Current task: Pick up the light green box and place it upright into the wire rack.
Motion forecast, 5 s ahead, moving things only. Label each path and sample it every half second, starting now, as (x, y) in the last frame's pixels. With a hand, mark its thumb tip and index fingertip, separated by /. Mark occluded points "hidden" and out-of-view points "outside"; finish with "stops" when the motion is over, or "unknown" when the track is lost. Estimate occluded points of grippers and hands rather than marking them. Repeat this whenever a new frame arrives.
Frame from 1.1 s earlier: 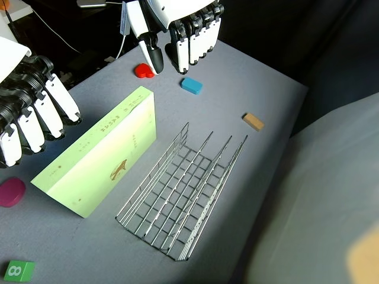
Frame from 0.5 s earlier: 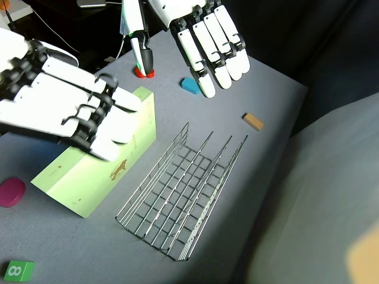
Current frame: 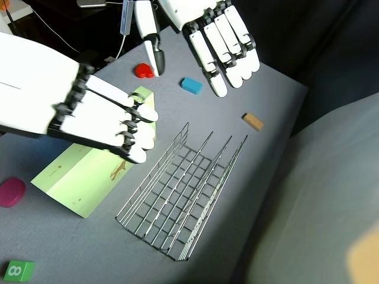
light green box: (102, 151) (102, 151) (102, 151) (102, 151) (95, 149) (88, 147) (90, 138) (107, 136) (133, 144) (149, 146) (156, 153)
left robot hand: (86, 98) (86, 109) (95, 117) (101, 121) (98, 121) (96, 120) (98, 103) (116, 91) (147, 101) (162, 110) (166, 118)
right robot hand: (159, 76)/(223, 96) (182, 73)/(242, 91) (188, 69)/(243, 88) (201, 64)/(259, 78) (200, 64)/(256, 79) (199, 64)/(253, 79) (198, 64)/(251, 80) (198, 64)/(251, 80) (197, 64)/(249, 80) (194, 65)/(247, 81) (192, 66)/(245, 82)

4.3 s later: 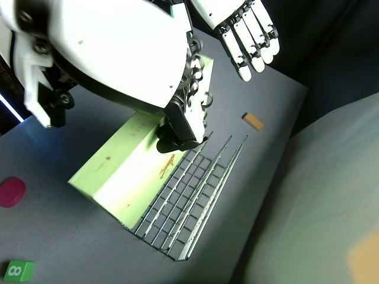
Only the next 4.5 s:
light green box: (147, 144) (153, 150) (159, 157) (166, 164) stops
left robot hand: (160, 106) (164, 114) (169, 122) (173, 130) (169, 135) (166, 135) (162, 126) (157, 115) (68, 125) (39, 120)
right robot hand: (195, 64)/(248, 81) (193, 65)/(246, 82) (190, 66)/(244, 83) (188, 67)/(243, 83) (187, 68)/(242, 83) (185, 69)/(240, 84) (176, 72)/(231, 91) (165, 76)/(220, 98) (150, 82)/(204, 104) (153, 82)/(182, 90)

